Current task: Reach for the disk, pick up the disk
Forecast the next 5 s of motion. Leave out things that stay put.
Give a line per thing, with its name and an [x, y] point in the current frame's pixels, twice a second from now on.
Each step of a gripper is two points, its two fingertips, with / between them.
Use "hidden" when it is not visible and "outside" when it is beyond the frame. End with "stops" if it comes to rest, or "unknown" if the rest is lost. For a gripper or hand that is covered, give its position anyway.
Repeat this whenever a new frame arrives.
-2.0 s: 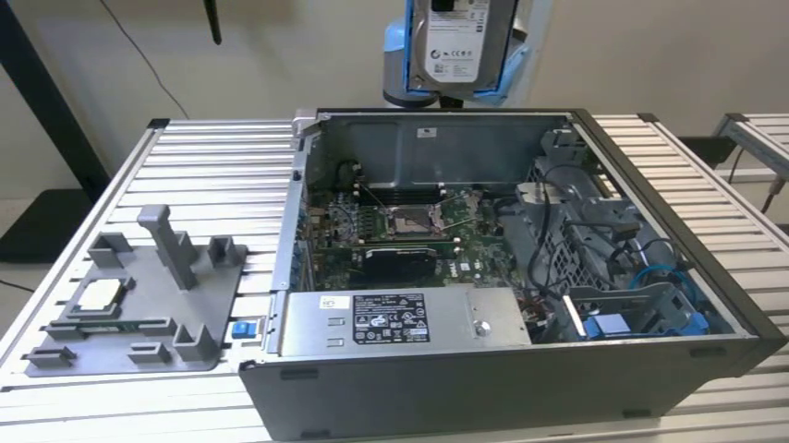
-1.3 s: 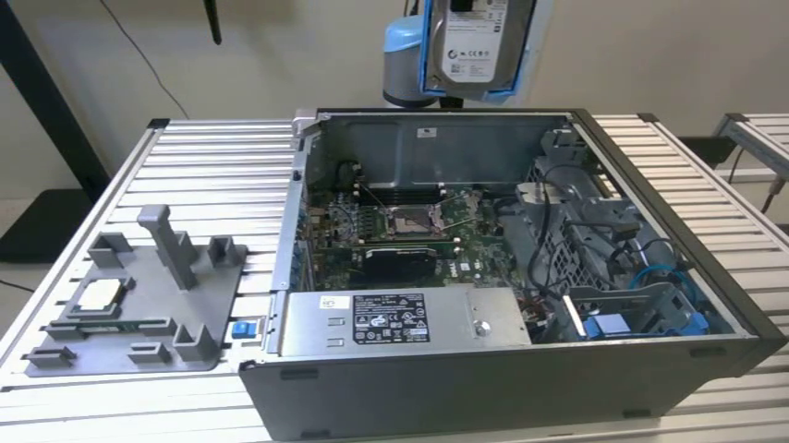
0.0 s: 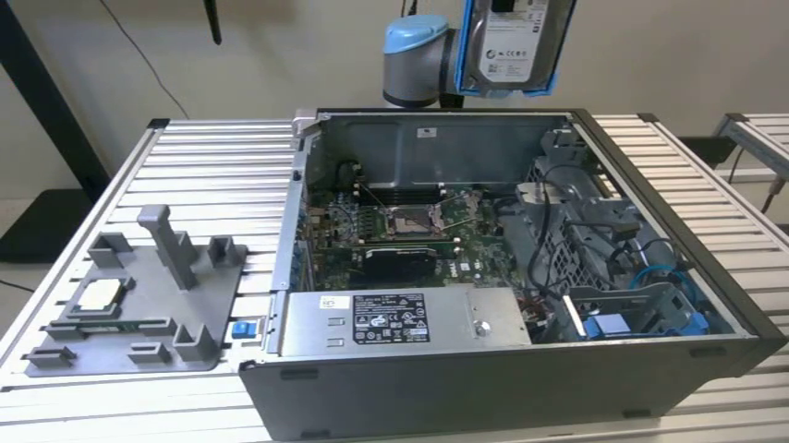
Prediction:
hard disk in blue caddy: [514, 31] [527, 30] [540, 30] [552, 30] [563, 30] [575, 30] [582, 30] [585, 30] [589, 30] stops
gripper: [521, 15]/[521, 15] [534, 15]/[534, 15] [546, 15]/[546, 15] [557, 15]/[557, 15] [569, 14]/[569, 14] [579, 14]/[579, 14] [589, 14]/[589, 14] [592, 14]/[592, 14] stops

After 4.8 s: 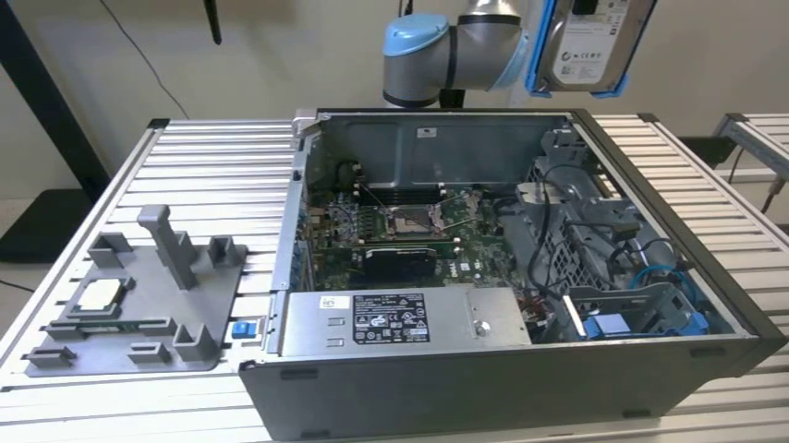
hard disk in blue caddy: [592, 32] [594, 34] [597, 37] [600, 39] [602, 41] [605, 43] [609, 46] [613, 49] [616, 52] [621, 56] [625, 60]
gripper: [595, 16]/[595, 16] [598, 19]/[598, 19] [601, 21]/[601, 21] [604, 23]/[604, 23] [607, 26]/[607, 26] [609, 28]/[609, 28] [613, 31]/[613, 31] [616, 35]/[616, 35] [620, 39]/[620, 39] [624, 44]/[624, 44] [628, 51]/[628, 51]

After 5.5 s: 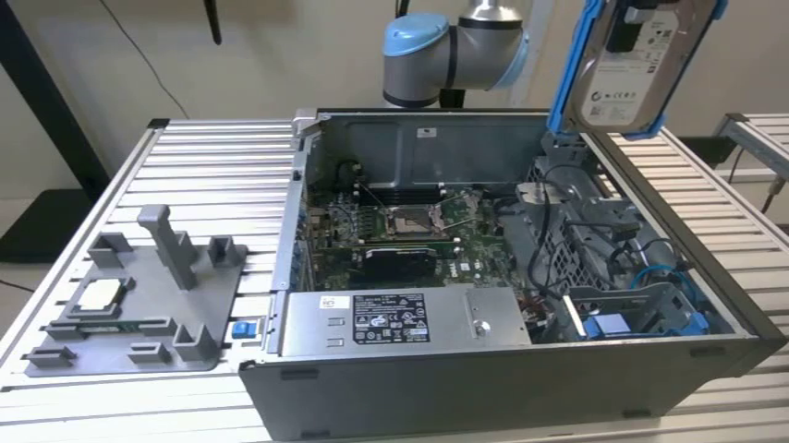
hard disk in blue caddy: [630, 64] [636, 69] [642, 72] [647, 76] [652, 80] [658, 85] [663, 90] [670, 97] [677, 104] [685, 115] [693, 127]
gripper: [633, 57]/[633, 57] [638, 62]/[638, 62] [643, 68]/[643, 68] [647, 73]/[647, 73] [650, 77]/[650, 77] [654, 82]/[654, 82] [660, 89]/[660, 89] [666, 97]/[666, 97] [674, 106]/[674, 106] [683, 117]/[683, 117] [692, 130]/[692, 130]

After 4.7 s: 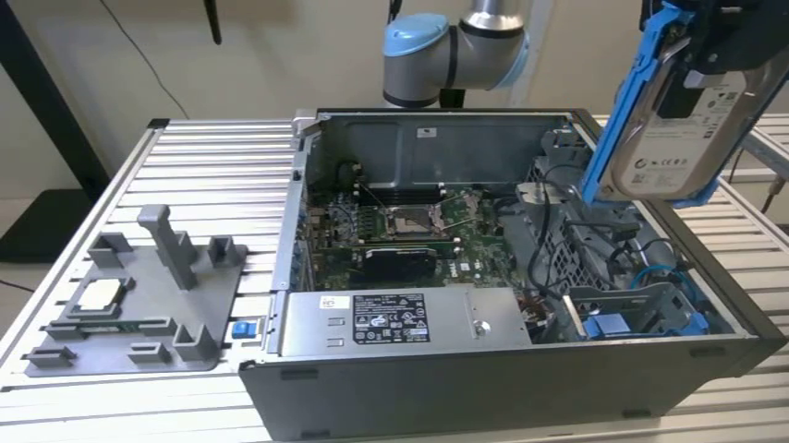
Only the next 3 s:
hard disk in blue caddy: [688, 119] [696, 132] [705, 144] [713, 156] [720, 167] [718, 175] [718, 180]
gripper: [687, 122]/[687, 122] [696, 134]/[696, 134] [706, 147]/[706, 147] [716, 160]/[716, 160] [721, 170]/[721, 170] [720, 178]/[720, 178] [717, 181]/[717, 181]

